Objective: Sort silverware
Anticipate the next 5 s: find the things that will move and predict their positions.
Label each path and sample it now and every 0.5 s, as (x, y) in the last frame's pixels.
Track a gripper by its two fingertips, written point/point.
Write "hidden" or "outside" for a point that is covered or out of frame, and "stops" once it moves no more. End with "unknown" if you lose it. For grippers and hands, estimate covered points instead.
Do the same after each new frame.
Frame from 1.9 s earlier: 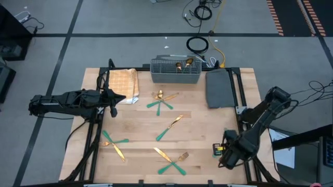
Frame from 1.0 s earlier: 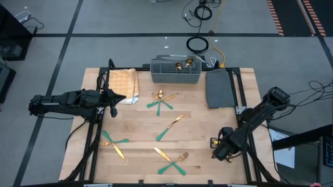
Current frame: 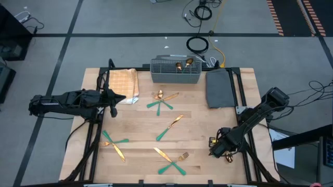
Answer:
gold fork with green handle: (220, 143) (220, 145) (220, 145) (214, 132) (202, 111) (198, 85) (197, 70) (195, 65) stops
robot's right gripper: (222, 148)/(227, 149) (220, 149)/(225, 150) (221, 147)/(222, 147) (211, 138)/(211, 138) (198, 113)/(198, 113) (198, 77)/(198, 77) (200, 63)/(200, 63) (195, 61)/(195, 61) (194, 64)/(194, 64) (193, 65)/(195, 65) (192, 62)/(195, 62)

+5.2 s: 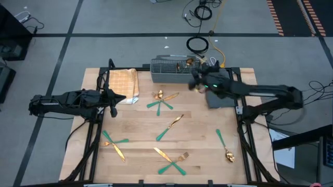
robot's right gripper: (191, 70)/(194, 68) (198, 112)/(200, 110) (169, 132)/(169, 127) (162, 133)/(160, 127) (164, 134)/(161, 130) (165, 134)/(162, 129) (164, 134)/(162, 130) (167, 134)/(165, 132) (166, 132)/(166, 132) (159, 131)/(159, 131) (164, 130)/(163, 125)

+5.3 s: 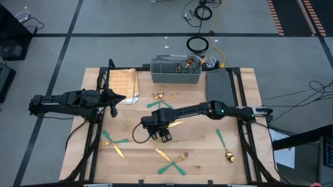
gold knife with green handle: (167, 127) (166, 127) (166, 126) (165, 126) (158, 97) (153, 72) (157, 58) (167, 56) (167, 60) (164, 61) (161, 63)
robot's right gripper: (161, 132)/(159, 126) (165, 131)/(164, 128) (163, 129)/(163, 129) (158, 126)/(158, 126) (154, 109)/(154, 109) (151, 65)/(151, 65) (152, 57)/(152, 57) (168, 54)/(168, 54) (168, 61)/(168, 61) (167, 63)/(168, 61) (165, 61)/(167, 58)

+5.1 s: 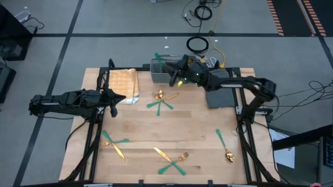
gold fork with green handle: (162, 101) (162, 101) (162, 101) (162, 101) (162, 101) (162, 101) (163, 100) (164, 100) (162, 96) (172, 85) (184, 73)
robot's right gripper: (163, 66)/(165, 63) (162, 92)/(164, 89) (160, 96)/(161, 92) (161, 100)/(162, 97) (161, 100)/(162, 97) (161, 101)/(162, 98) (162, 103)/(163, 100) (163, 103)/(163, 102) (161, 98)/(161, 98) (163, 65)/(163, 65) (193, 56)/(193, 56)

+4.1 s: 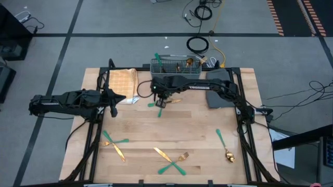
gold fork with green handle: (162, 95) (174, 82) (187, 70) (191, 66) stops
robot's left gripper: (126, 97)/(126, 98) (126, 97)/(126, 98) (126, 97)/(126, 97) (126, 96)/(126, 97) (129, 102)/(129, 103) (127, 121)/(127, 122) (123, 138)/(123, 139) (116, 138)/(117, 143) (115, 136)/(116, 141) (115, 137)/(115, 139) (118, 137)/(118, 137)
robot's right gripper: (159, 94)/(159, 94) (171, 62)/(171, 62) (194, 57)/(194, 57) (194, 62)/(194, 62) (189, 61)/(194, 59) (182, 80)/(186, 75) (180, 97)/(183, 90) (177, 107)/(179, 97) (176, 109)/(178, 99) (176, 112)/(178, 102) (175, 117)/(177, 107)

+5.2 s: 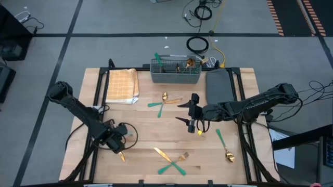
gold fork with green handle: (118, 138) (135, 120) (136, 117) (137, 115) (139, 112) (140, 110) (147, 102) (148, 94) stops
robot's left gripper: (120, 136)/(120, 136) (134, 117)/(134, 117) (138, 113)/(138, 117) (136, 113)/(136, 118) (136, 115)/(136, 115) (141, 107)/(141, 107) (152, 89)/(152, 89) (149, 84)/(148, 87) (148, 90)/(146, 94) (148, 90)/(146, 94) (146, 93)/(146, 93)
robot's right gripper: (175, 117)/(177, 107) (176, 116)/(178, 106) (178, 118)/(180, 108) (179, 118)/(181, 108) (181, 123)/(182, 114) (181, 125)/(183, 116) (186, 125)/(188, 116) (188, 128)/(190, 119) (187, 129)/(189, 120) stops

